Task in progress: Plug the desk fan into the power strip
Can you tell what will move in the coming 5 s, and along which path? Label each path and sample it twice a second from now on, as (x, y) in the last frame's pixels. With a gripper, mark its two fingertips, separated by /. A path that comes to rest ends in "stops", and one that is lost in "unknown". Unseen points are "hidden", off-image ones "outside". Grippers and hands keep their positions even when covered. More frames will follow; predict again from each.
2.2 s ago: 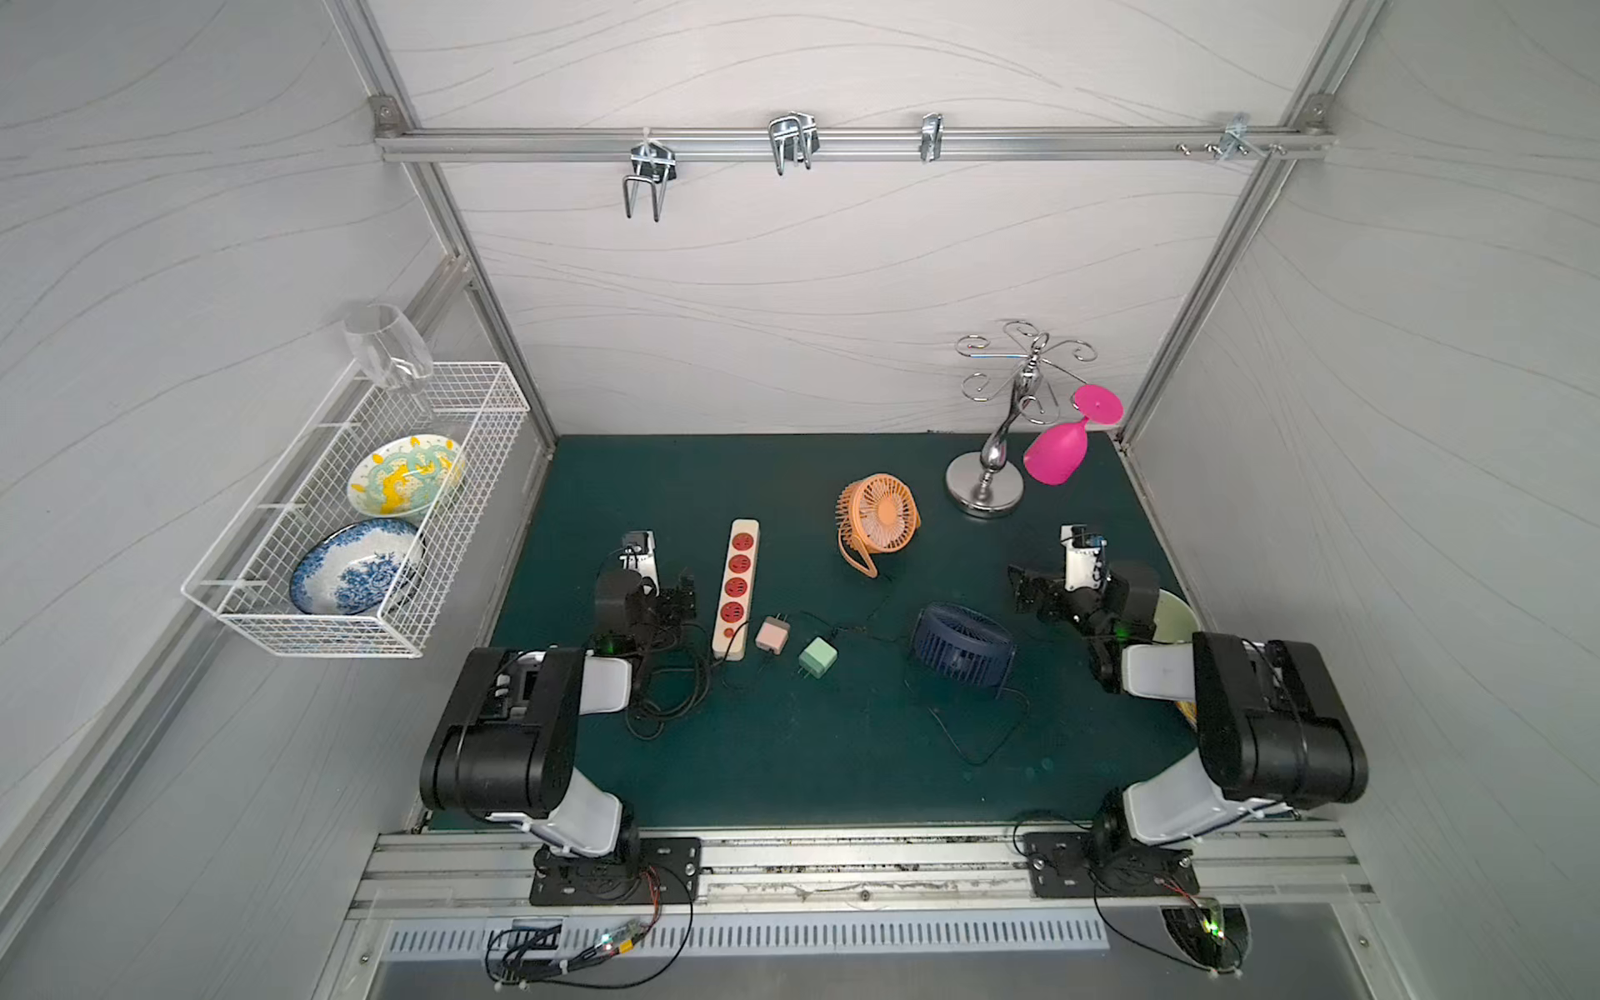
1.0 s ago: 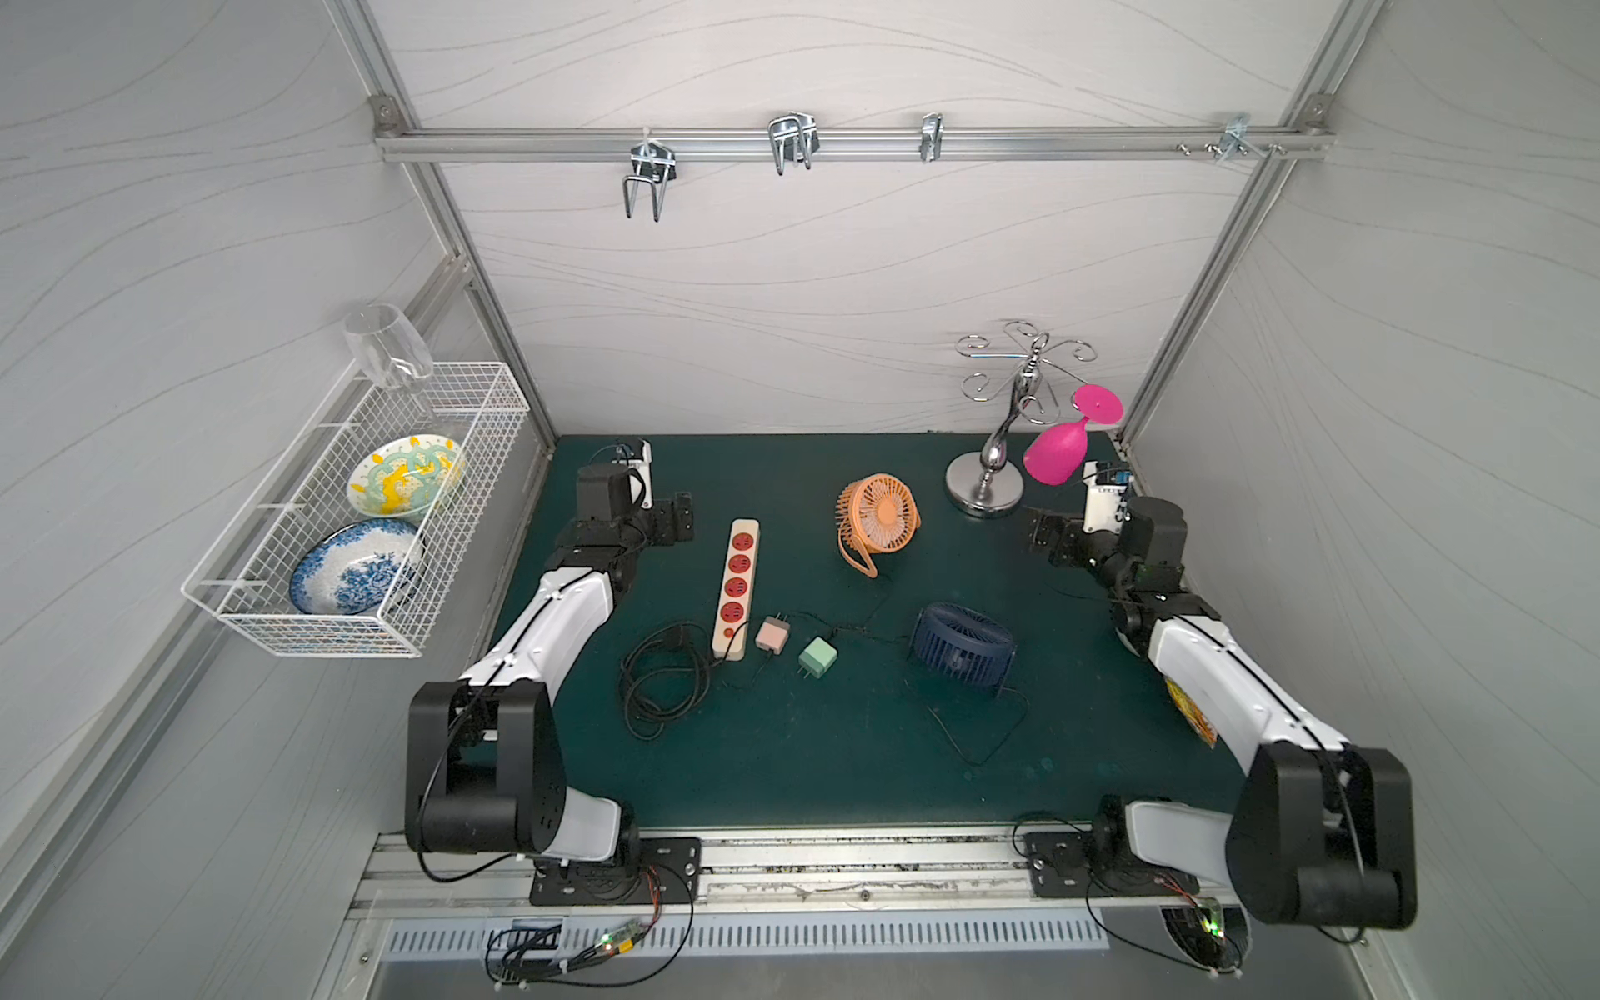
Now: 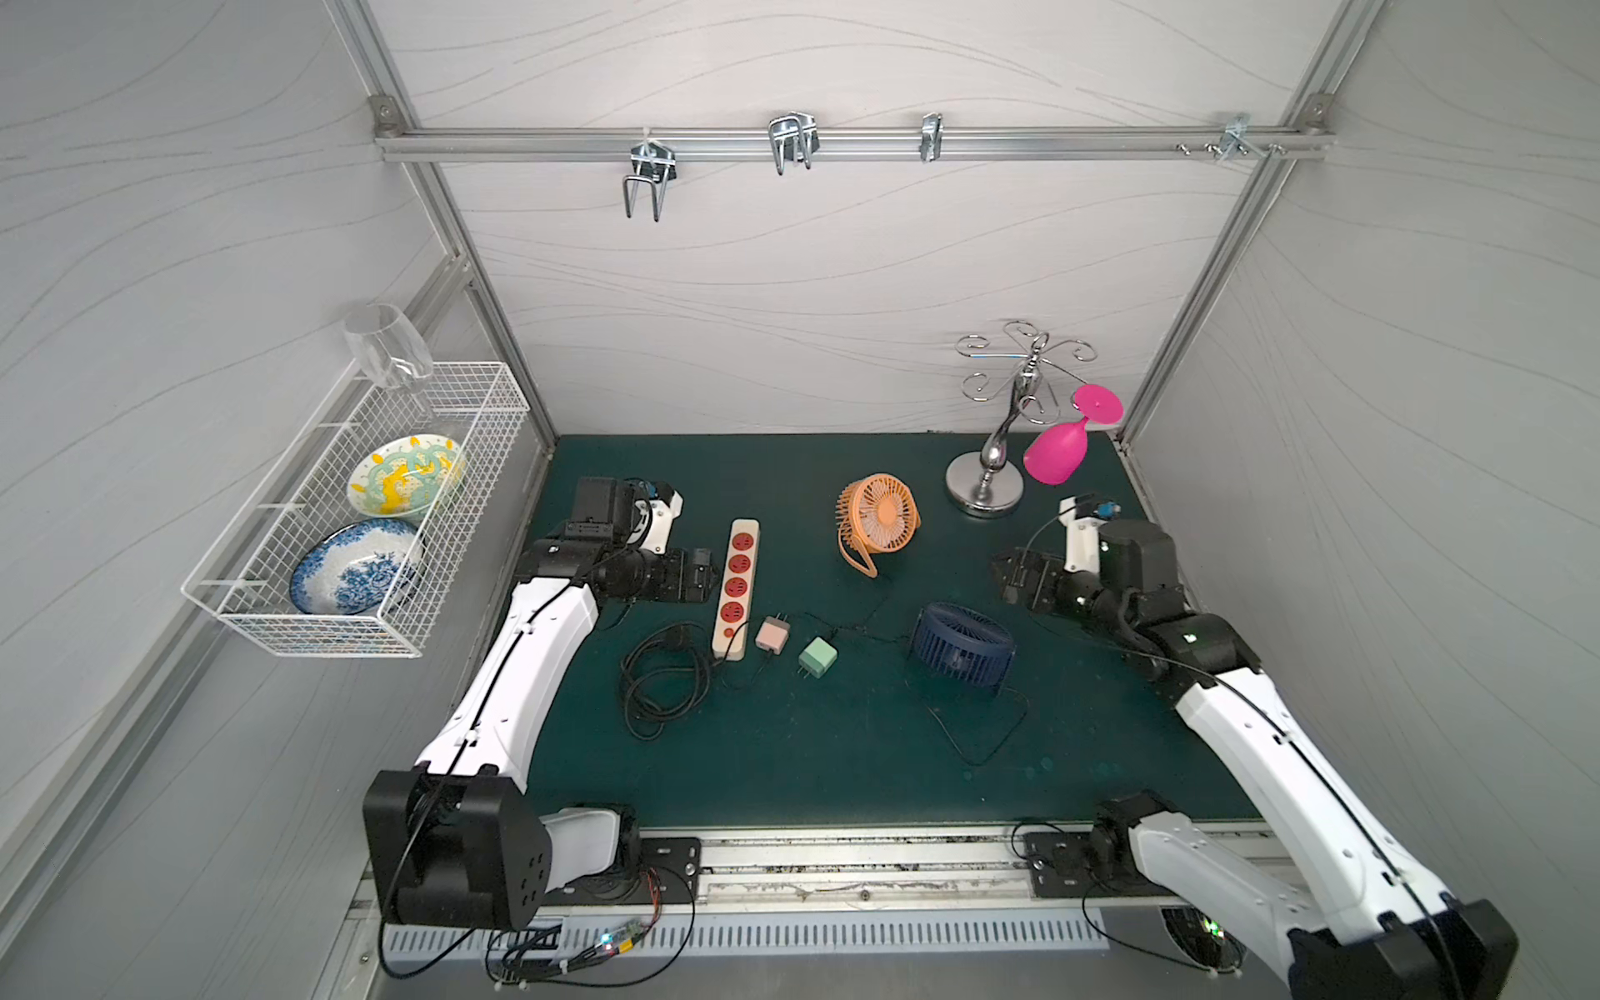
right gripper: (1003, 597)/(995, 560) (915, 650)/(900, 615) (845, 673)/(820, 644) (807, 662)/(777, 636) (802, 661)/(773, 636) (804, 664)/(774, 639) (798, 660)/(770, 635) (804, 663)/(777, 637) (827, 676)/(801, 650) (850, 690)/(825, 662) (861, 690)/(843, 667)

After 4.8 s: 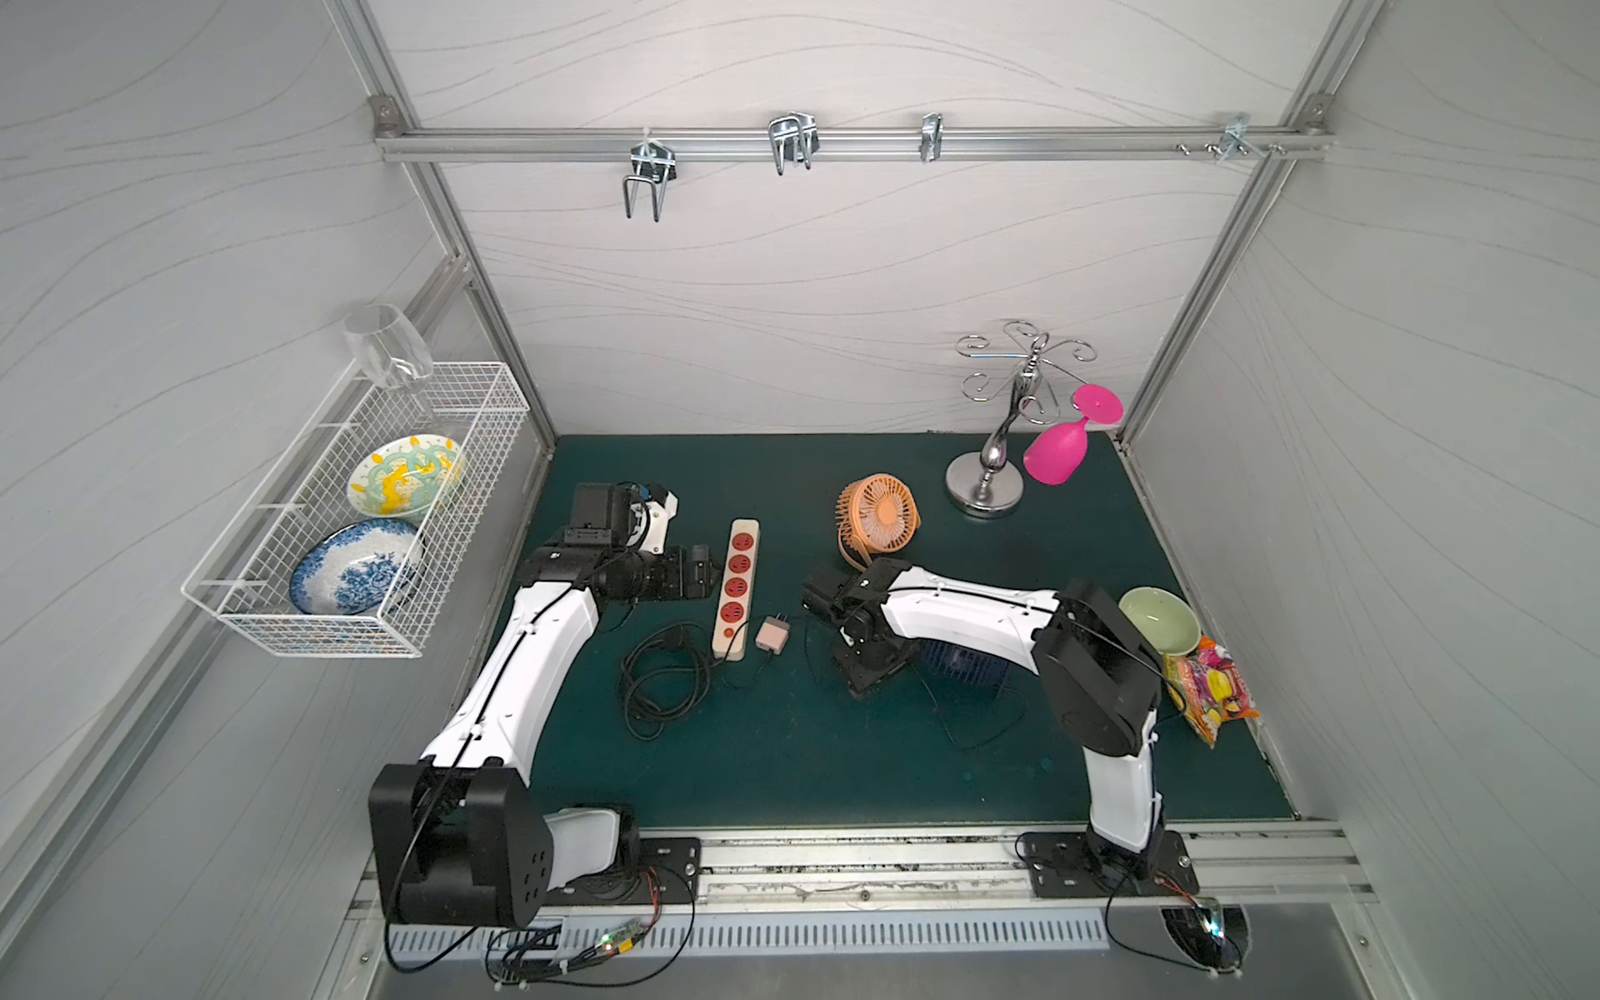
green plug adapter: hidden hidden hidden hidden (875, 618) (868, 627) (854, 636) (837, 641) (815, 633) (802, 614) (804, 602)
orange desk fan: (875, 520) (875, 520) (875, 520) (875, 520) (872, 529) (865, 553) stops
left gripper: (717, 592)/(717, 552) (720, 592)/(720, 552) (720, 592)/(720, 552) (732, 572)/(742, 542) (737, 578)/(756, 553) (730, 624)/(759, 597) (747, 641)/(775, 615) (781, 636)/(800, 614) (802, 635)/(816, 614) (791, 627)/(807, 601) (762, 610)/(783, 581)
right gripper: (857, 695)/(837, 670) (868, 682)/(852, 662) (872, 677)/(857, 657) (885, 656)/(873, 632) (890, 645)/(880, 620) (883, 652)/(875, 627) (868, 661)/(862, 636) (850, 665)/(844, 640) (825, 654)/(824, 630) (808, 636)/(812, 613) (808, 626)/(815, 604)

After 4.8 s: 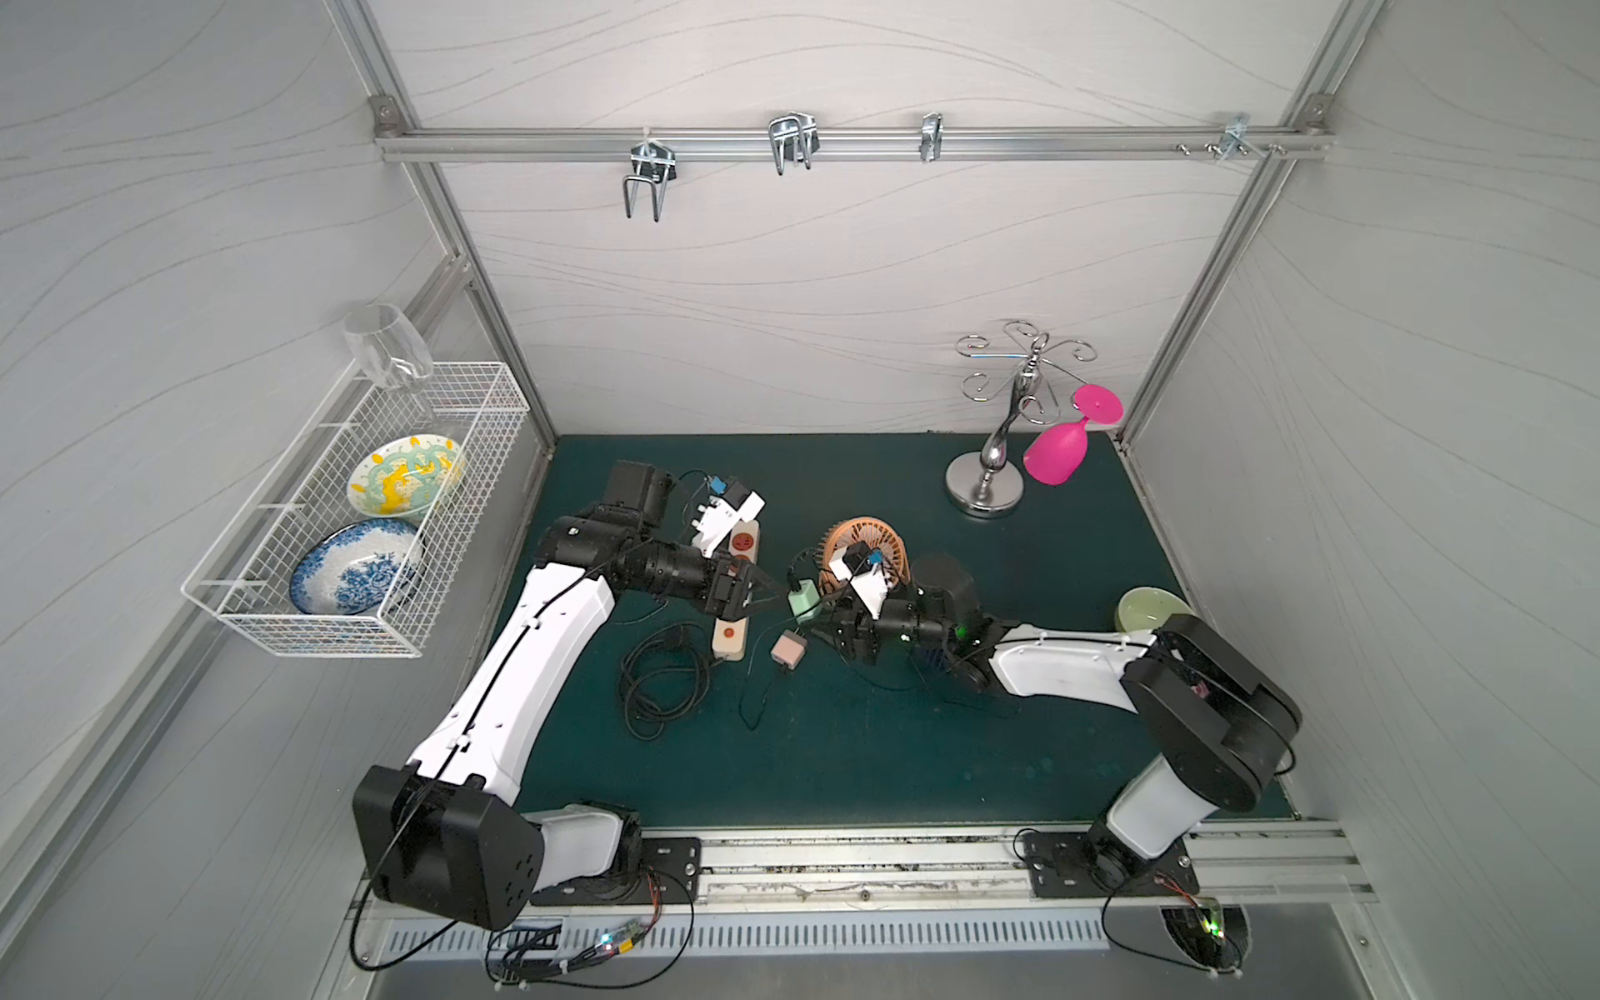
green plug adapter: (805, 600) (803, 605) (797, 620) (794, 623) (790, 624) (788, 624) (786, 625) (782, 625) (777, 625) (759, 593) (746, 557)
left gripper: (763, 610)/(783, 580) (760, 610)/(783, 582) (748, 615)/(775, 590) (757, 631)/(777, 602) (769, 640)/(781, 610) (779, 639)/(786, 611) (781, 637)/(786, 612) (778, 637)/(783, 612) (775, 637)/(780, 612) (756, 606)/(763, 583) (740, 569)/(750, 550)
right gripper: (808, 625)/(815, 602) (808, 627)/(815, 605) (805, 642)/(810, 618) (802, 646)/(807, 619) (799, 646)/(804, 620) (797, 646)/(803, 620) (798, 651)/(803, 620) (800, 661)/(805, 619) (803, 670)/(808, 618) (882, 699)/(859, 654) (954, 715)/(910, 672)

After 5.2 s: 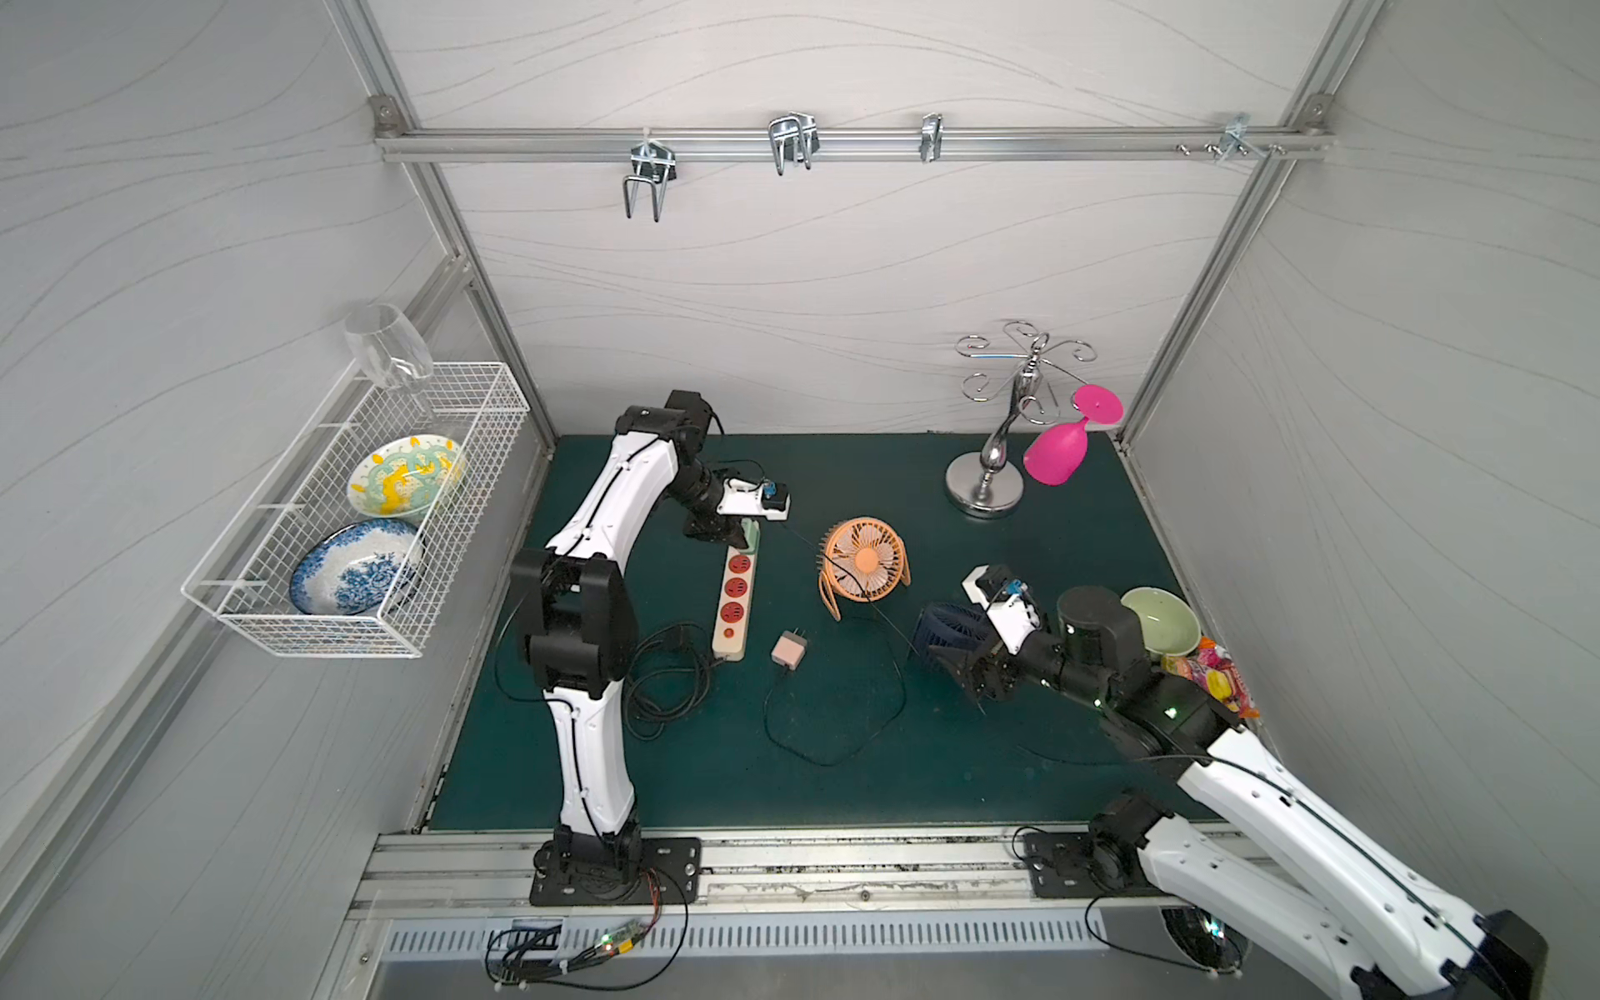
right gripper: (972, 700)/(930, 650) (981, 682)/(948, 634) stops

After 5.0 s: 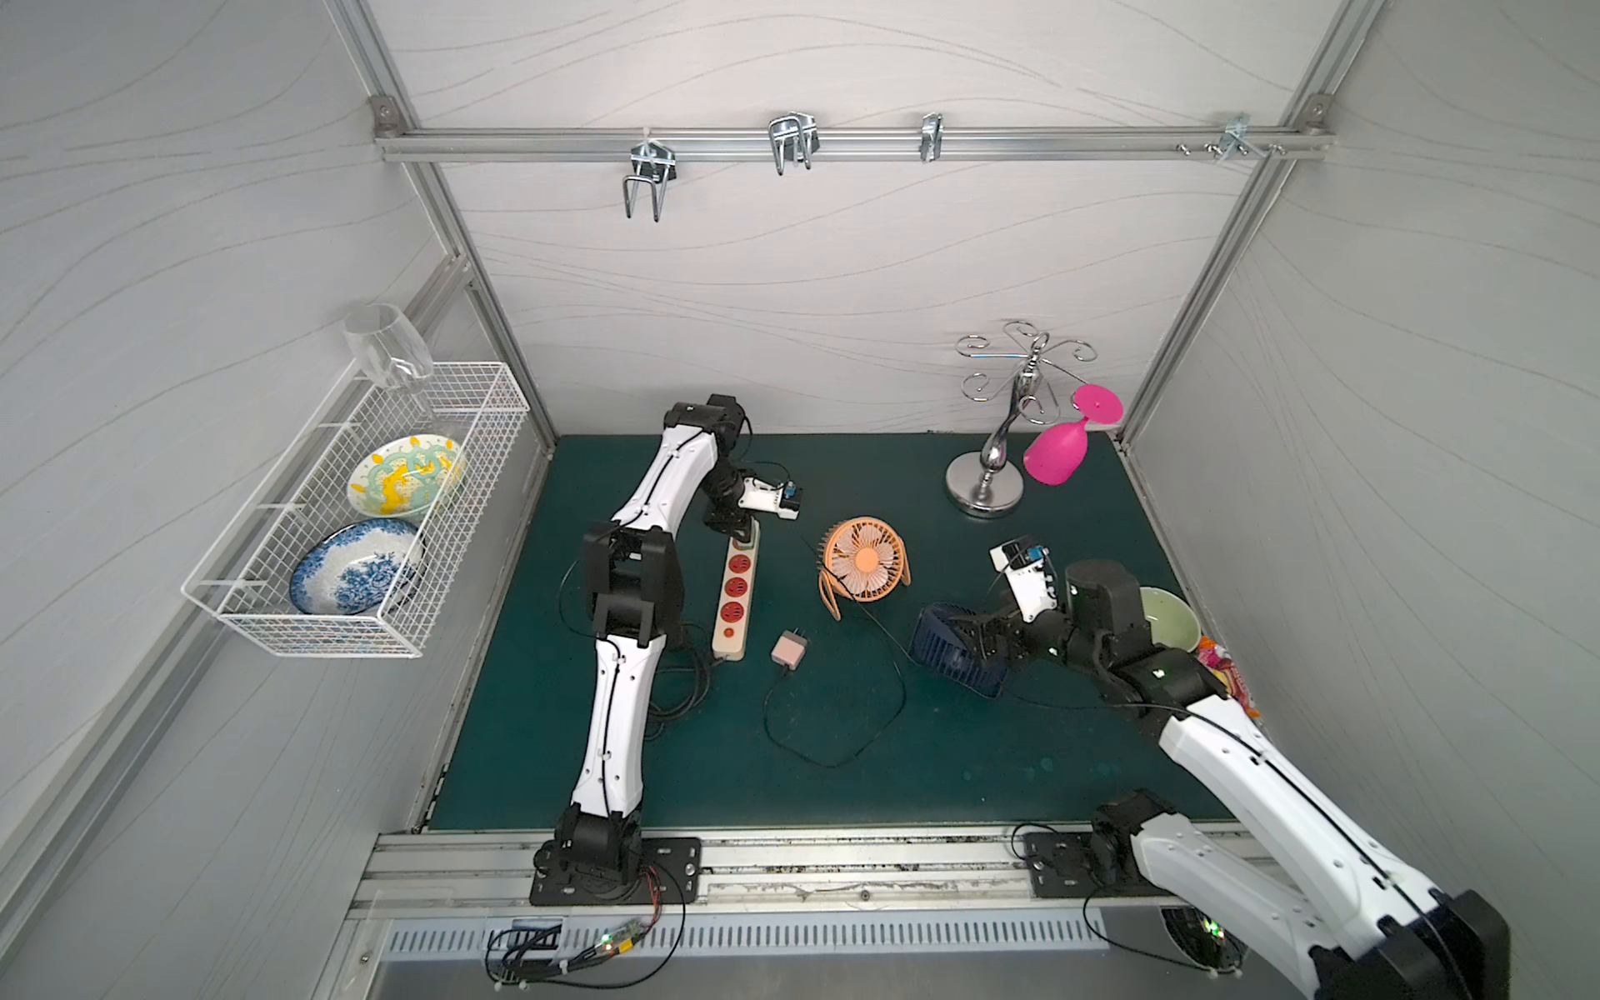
left gripper: (737, 542)/(748, 522) (725, 552)/(738, 528) (712, 562)/(729, 534) (700, 572)/(720, 540) (697, 620)/(717, 587) (703, 605)/(712, 565) stops
right gripper: (983, 670)/(952, 625) (974, 677)/(937, 635) (966, 685)/(923, 645) (957, 692)/(908, 655) (915, 692)/(865, 675) (858, 678)/(820, 668) (837, 682)/(797, 672) (823, 680)/(788, 675) (828, 690)/(800, 677) (821, 687)/(806, 667) (817, 681)/(808, 661)

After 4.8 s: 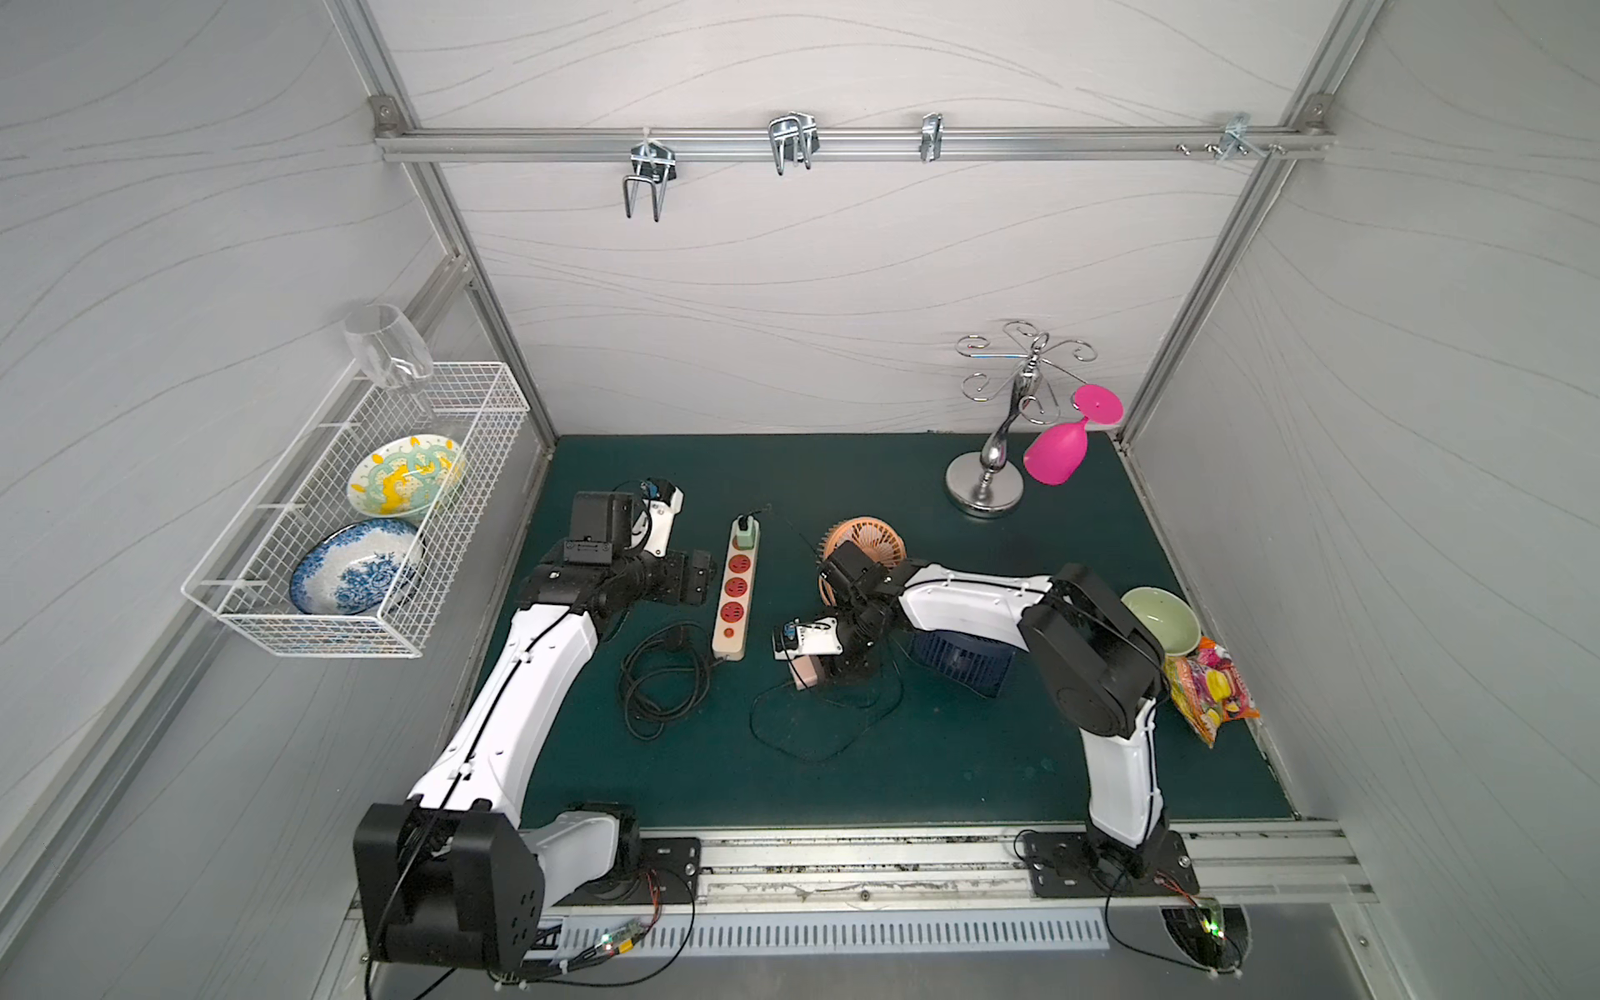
pink plug adapter: (805, 667) (805, 667) (802, 660) (800, 652) (808, 625) (800, 611) (793, 596) stops
left gripper: (703, 600)/(708, 555) (703, 600)/(710, 557) (708, 604)/(720, 565) (712, 607)/(730, 572) (732, 623)/(755, 590) (745, 623)/(761, 587) (758, 623)/(768, 585) (769, 620)/(774, 582) (775, 605)/(783, 577) stops
right gripper: (817, 682)/(808, 662) (817, 680)/(808, 660) (815, 674)/(806, 654) (812, 667)/(805, 647) (820, 642)/(812, 620) (812, 629)/(808, 606) (804, 616)/(804, 591) (797, 605)/(800, 580) (795, 607)/(800, 580) (808, 632)/(822, 605) (815, 647)/(835, 620)

